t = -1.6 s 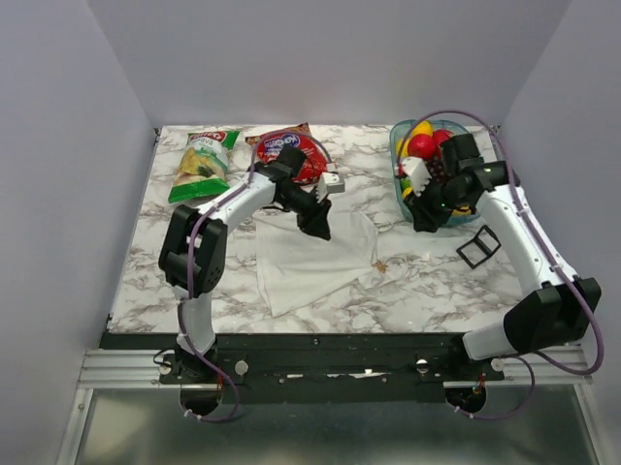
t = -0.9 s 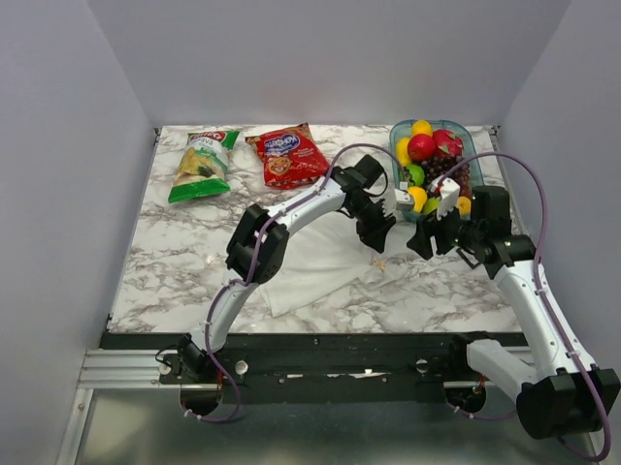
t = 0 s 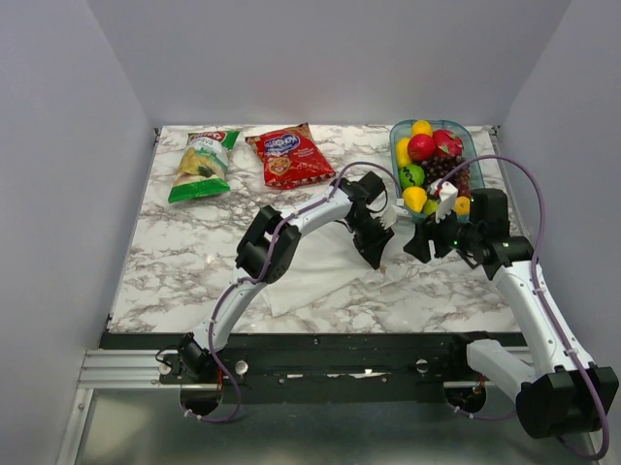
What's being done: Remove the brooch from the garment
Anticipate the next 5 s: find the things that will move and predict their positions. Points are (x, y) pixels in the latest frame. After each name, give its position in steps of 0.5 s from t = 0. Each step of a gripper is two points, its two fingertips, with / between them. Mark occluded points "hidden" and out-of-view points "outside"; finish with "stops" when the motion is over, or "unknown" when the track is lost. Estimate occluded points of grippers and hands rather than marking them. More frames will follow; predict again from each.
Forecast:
robot's left gripper: (376, 265)/(377, 268) (381, 262)/(384, 267) (383, 264)/(383, 264) (361, 234)/(361, 234) (320, 271)/(320, 271) (314, 268)/(314, 268) (312, 269)/(312, 269) (311, 270)/(311, 270) (311, 270)/(311, 270) (310, 271)/(310, 271) (314, 264)/(314, 264)
robot's right gripper: (405, 247)/(422, 235) (406, 248)/(422, 236) (405, 245)/(421, 233) (398, 247)/(409, 240) (393, 260)/(399, 259) (392, 265)/(397, 265) (395, 265)/(400, 264) (390, 272)/(398, 269) (385, 271)/(391, 268) (382, 274)/(387, 271) (388, 264)/(389, 263)

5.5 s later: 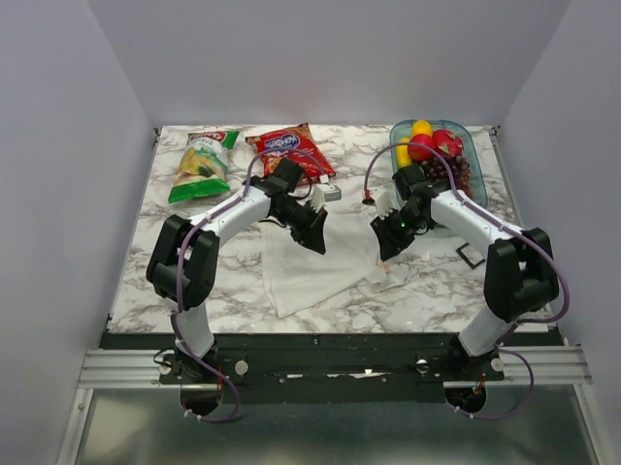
small gold brooch: (385, 267) hidden hidden (381, 260) (367, 249) (355, 250) (355, 249) (351, 243) (350, 240) stops
robot's left gripper: (325, 251)/(326, 252) (316, 261)/(316, 261) (314, 261)/(315, 261) (316, 259)/(317, 260) (332, 237)/(334, 240) (339, 229)/(341, 232) (326, 230)/(329, 233) (341, 236)/(343, 239) stops
robot's right gripper: (382, 259)/(387, 254) (386, 272)/(394, 267) (384, 275)/(389, 273) (389, 266)/(389, 266) (375, 251)/(375, 251) (364, 251)/(364, 251) (363, 248)/(363, 248) (354, 237)/(354, 237) (355, 239)/(355, 239) (357, 239)/(358, 232) (352, 242)/(353, 235)

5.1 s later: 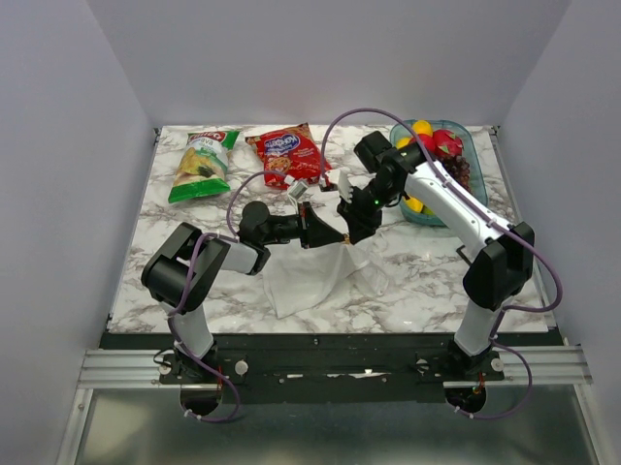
small gold brooch: (346, 239) (348, 242) (348, 242) (362, 234) (377, 240) (383, 240) (373, 226) (357, 217) (350, 216) (362, 224) (382, 238)
white garment: (319, 261) (319, 261) (319, 261) (321, 259) (324, 259) (327, 260) (327, 259) (323, 260) (320, 259) (325, 260) (336, 263)
robot's left gripper: (344, 236)/(344, 236) (345, 236)/(345, 236) (345, 237)/(345, 237) (336, 228)/(338, 230) (329, 221)/(332, 224) (344, 236)/(347, 240) (346, 241)/(349, 244) (345, 238)/(348, 241) (334, 228)/(338, 230) (322, 217)/(328, 221) (321, 221)/(327, 225)
robot's right gripper: (351, 242)/(352, 236) (350, 242)/(350, 239) (349, 242)/(349, 242) (361, 224)/(361, 224) (386, 245)/(386, 245) (387, 245)/(387, 245) (376, 237)/(376, 237) (361, 219)/(361, 219) (348, 218)/(348, 218) (393, 240)/(393, 240) (395, 239)/(395, 239)

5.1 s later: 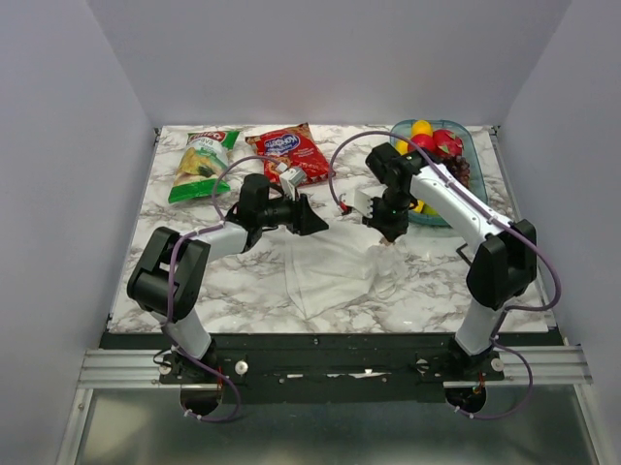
small gold brooch: (386, 241) (372, 234) (358, 210) (346, 186) (335, 191) (331, 204) (330, 207) (331, 209) stops
robot's left gripper: (322, 221)/(328, 225) (338, 227)/(343, 230) (318, 216)/(324, 221) (301, 204)/(308, 213) (305, 203)/(311, 216) (313, 190)/(320, 204) (322, 204)/(326, 222) (327, 202)/(330, 219) (332, 205)/(334, 218) (334, 209)/(334, 217) (333, 211)/(333, 221)
robot's right gripper: (389, 240)/(389, 240) (380, 243)/(380, 243) (360, 201)/(360, 201) (348, 192)/(348, 192) (341, 192)/(341, 192) (336, 205)/(336, 205) (336, 208)/(336, 208) stops

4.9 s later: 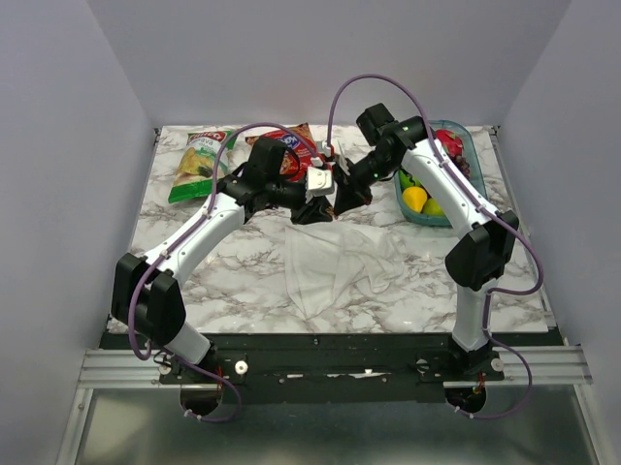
small gold brooch: (332, 213) (332, 214) (334, 216) (338, 217) hidden hidden (338, 223) (392, 207) (438, 224) hidden hidden
white garment: (339, 264) (339, 264) (339, 264) (339, 264) (339, 264) (339, 264) (339, 264) (339, 264) (336, 264) (314, 258) (304, 255)
robot's left gripper: (333, 210)/(333, 219) (332, 213)/(332, 220) (333, 214)/(333, 219) (337, 215)/(337, 219) (337, 214)/(337, 219) (331, 219)/(331, 229) (303, 223)/(306, 241) (304, 246)/(308, 256) (298, 248)/(303, 256) (263, 240)/(269, 247) (274, 223)/(285, 238)
robot's right gripper: (335, 212)/(335, 212) (335, 213)/(335, 213) (335, 215)/(335, 215) (338, 216)/(338, 216) (339, 216)/(339, 216) (338, 215)/(338, 215) (341, 219)/(341, 219) (396, 206)/(396, 206) (442, 225)/(442, 225) (476, 244)/(476, 244) (485, 243)/(485, 243)

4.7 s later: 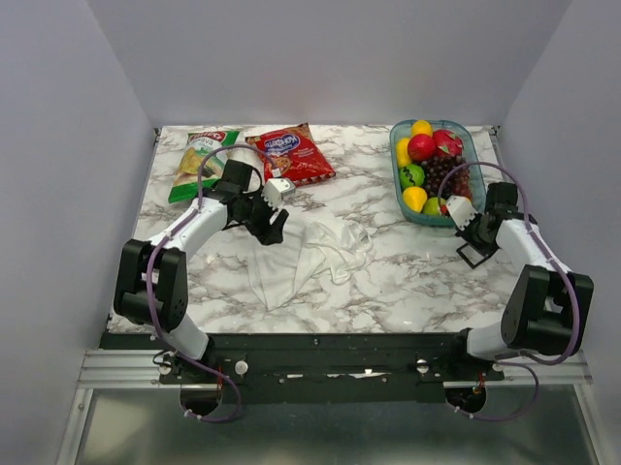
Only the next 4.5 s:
robot's left gripper: (270, 225)/(282, 240) (274, 224)/(285, 238) (274, 225)/(286, 239) (274, 225)/(286, 239) (275, 225)/(286, 239) (275, 226)/(286, 239) (275, 228)/(287, 241) (277, 225)/(288, 238) (271, 196)/(290, 212) (195, 118)/(226, 124)
robot's right gripper: (480, 248)/(480, 248) (485, 243)/(485, 243) (485, 244)/(485, 244) (486, 242)/(486, 242) (488, 243)/(488, 243) (485, 246)/(485, 246) (480, 236)/(487, 229) (455, 206)/(479, 190) (441, 155)/(470, 142) (446, 81)/(482, 73)

